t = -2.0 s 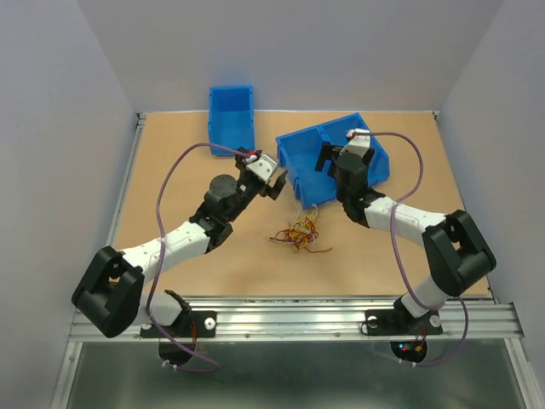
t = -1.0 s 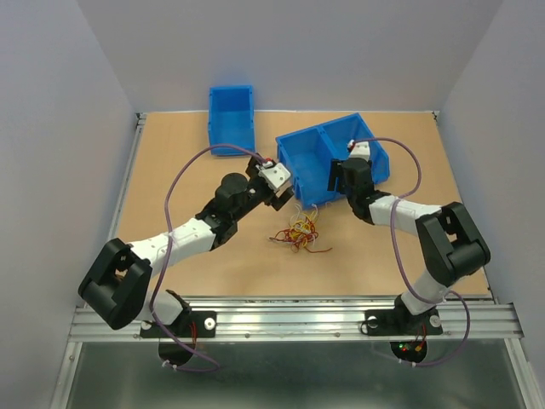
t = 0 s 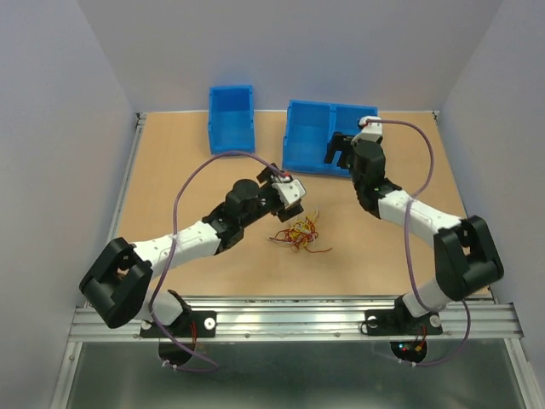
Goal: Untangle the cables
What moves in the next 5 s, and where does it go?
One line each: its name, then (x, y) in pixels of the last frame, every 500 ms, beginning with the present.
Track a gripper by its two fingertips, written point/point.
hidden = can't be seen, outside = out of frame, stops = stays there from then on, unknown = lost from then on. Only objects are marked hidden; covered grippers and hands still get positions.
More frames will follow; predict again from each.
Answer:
red and yellow cable tangle: (300, 233) (300, 233) (300, 233) (298, 215) (298, 209) (299, 202) (261, 169) (282, 188) (299, 210) stops
thin pale orange cable: (302, 225) (302, 225) (304, 225) (306, 202) (308, 195) (315, 183) (261, 149) (290, 167) (312, 193) (313, 193) (320, 190)
white cable: (299, 227) (299, 227) (299, 227) (296, 208) (295, 203) (295, 194) (258, 163) (278, 179) (288, 198) stops
white cable: (301, 233) (301, 233) (301, 233) (298, 216) (297, 211) (297, 205) (261, 173) (281, 192) (297, 214) stops
robot's left gripper: (285, 173)/(300, 198) (304, 211)/(304, 239) (306, 232)/(306, 232) (301, 205)/(301, 205) (301, 208)/(301, 208) (297, 204)/(297, 204) (265, 163)/(265, 163) (282, 180)/(282, 180) (297, 204)/(298, 205) (298, 208)/(298, 209) (299, 209)/(299, 211)
robot's right gripper: (329, 144)/(355, 146) (353, 163)/(381, 167) (346, 179)/(369, 178) (322, 199)/(339, 190) (314, 200)/(326, 194) (334, 180)/(334, 180) (390, 181)/(390, 181) (352, 186)/(375, 186) (323, 198)/(340, 190) (316, 190)/(329, 186) (326, 180)/(326, 180)

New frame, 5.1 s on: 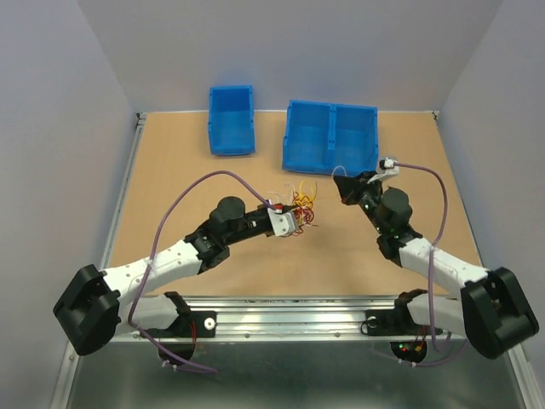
red and yellow cable tangle: (301, 209) (267, 173) (233, 163) (251, 174) (258, 184) (262, 193) (263, 193) stops
thin pale orange cable: (321, 189) (367, 199) (394, 217) (368, 197) (354, 150) (352, 136) (356, 135) (351, 133) (340, 134) (340, 138) (351, 146)
white cable: (287, 197) (262, 164) (230, 146) (244, 153) (255, 162) (262, 168) (264, 170) (266, 171) stops
white cable: (299, 212) (265, 178) (233, 166) (250, 177) (258, 185) (262, 194) (263, 194) (264, 195) stops
robot's left gripper: (297, 206)/(297, 207) (235, 149)/(236, 149) (197, 137)/(198, 137) (249, 153)/(250, 154) (257, 159)/(258, 160) (260, 163)/(262, 164) (262, 165)/(264, 166) (264, 168)/(266, 169) stops
robot's right gripper: (336, 175)/(336, 175) (425, 191)/(425, 191) (431, 205)/(431, 205) (396, 182)/(396, 182) (374, 122)/(374, 122) (392, 95)/(392, 95) (401, 89)/(401, 89) (382, 93)/(382, 93) (356, 130)/(356, 130) (364, 133)/(364, 133) (382, 128)/(382, 128)

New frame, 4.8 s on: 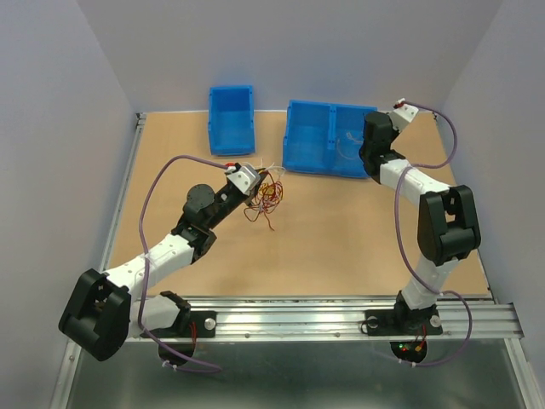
thin pale orange cable: (351, 143) (350, 151) (351, 156) (352, 156) (352, 156) (353, 156) (352, 154) (350, 149) (349, 142) (347, 137) (347, 137)
robot's right gripper: (382, 128)/(382, 128) (361, 128)/(377, 136) (360, 120)/(383, 128) (366, 135)/(389, 143) (385, 146)/(398, 151) (382, 152)/(388, 154) (383, 156)/(383, 156) (372, 152)/(372, 152) (349, 152)/(349, 152) (337, 152)/(341, 152) (331, 141)/(355, 141)

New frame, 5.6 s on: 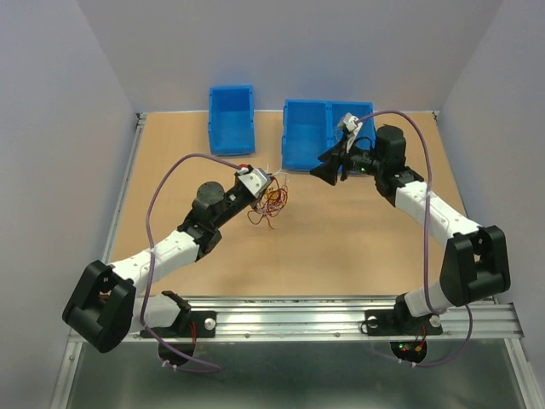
red and yellow cable tangle: (270, 200) (272, 203) (277, 208) (283, 212) (283, 212) (283, 212) (281, 211) (276, 206) (271, 202) stops
white cable: (275, 177) (279, 180) (282, 177) (295, 165) (320, 151) (362, 141) (393, 139) (336, 132) (299, 127) (302, 134) (304, 138)
white cable: (270, 202) (272, 204) (277, 210) (284, 215) (285, 215) (284, 216) (281, 215) (276, 208) (271, 204) stops
robot's left gripper: (273, 175)/(274, 176) (276, 178)/(277, 179) (279, 182)/(281, 184) (268, 165)/(286, 186) (277, 170)/(292, 190) (288, 177)/(298, 193) (296, 195)/(297, 198) (291, 185)/(291, 185) (286, 176)/(286, 176) stops
robot's right gripper: (308, 172)/(315, 160) (293, 189)/(296, 172) (284, 184)/(284, 184) (295, 161)/(295, 161) (313, 150)/(313, 150) (368, 142)/(368, 142) (419, 156)/(419, 156) (335, 130)/(335, 130) (301, 126)/(301, 126) (294, 141)/(309, 134) (286, 174)/(294, 159)

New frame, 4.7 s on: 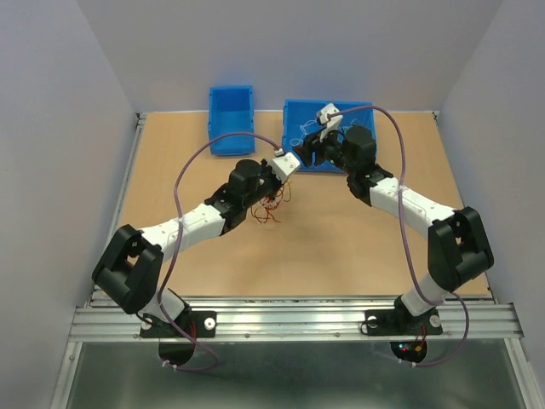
red and yellow cable tangle: (271, 201) (272, 201) (272, 202) (272, 206) (278, 204) (291, 202) (301, 212) (331, 226) (321, 214) (317, 211) (322, 228)
white cable: (271, 202) (272, 202) (272, 202) (273, 203) (278, 193) (291, 172) (305, 173) (329, 182) (322, 177) (318, 179) (323, 189)
robot's left gripper: (285, 173)/(285, 173) (285, 174)/(285, 174) (286, 173)/(286, 173) (286, 178)/(286, 178) (284, 175)/(286, 179) (278, 167)/(288, 178) (287, 177)/(295, 188) (300, 197)/(303, 215) (301, 203)/(304, 224) (295, 187)/(304, 207) (299, 191)/(307, 214)
robot's right gripper: (291, 148)/(304, 138) (287, 178)/(294, 161) (287, 184)/(291, 171) (286, 183)/(286, 183) (287, 174)/(287, 174) (293, 156)/(293, 156) (318, 153)/(318, 153) (338, 152)/(338, 152) (329, 156)/(329, 156) (324, 159)/(324, 159) (333, 157)/(333, 157)

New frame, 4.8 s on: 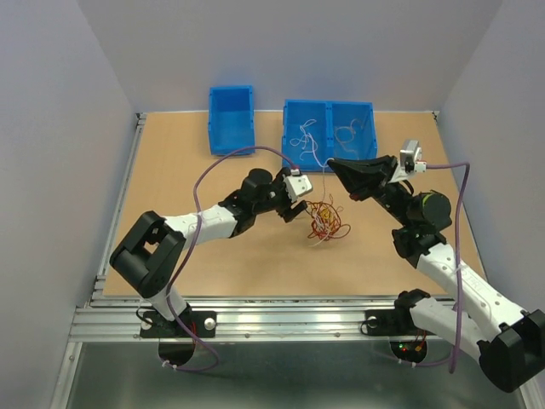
red and yellow cable tangle: (325, 222) (315, 242) (311, 249) (310, 233) (290, 198) (246, 184) (238, 201) stops
white cable: (322, 187) (324, 193) (326, 186) (345, 178) (380, 176) (397, 186) (364, 170) (319, 147) (305, 123) (314, 120) (309, 122)
robot's left gripper: (297, 186)/(307, 207) (306, 203)/(308, 229) (317, 229)/(314, 254) (316, 230)/(316, 230) (275, 170)/(275, 170) (242, 147)/(242, 147) (234, 147)/(234, 147) (235, 148)/(235, 148) (238, 149)/(238, 149) stops
robot's right gripper: (329, 158)/(329, 158) (335, 155)/(335, 155) (334, 155)/(334, 155) (361, 158)/(361, 158) (420, 169)/(420, 169) (441, 178)/(441, 178) (368, 155)/(368, 155) (322, 113)/(322, 113) (315, 88)/(315, 88) (331, 73)/(331, 73) (323, 76)/(323, 76)

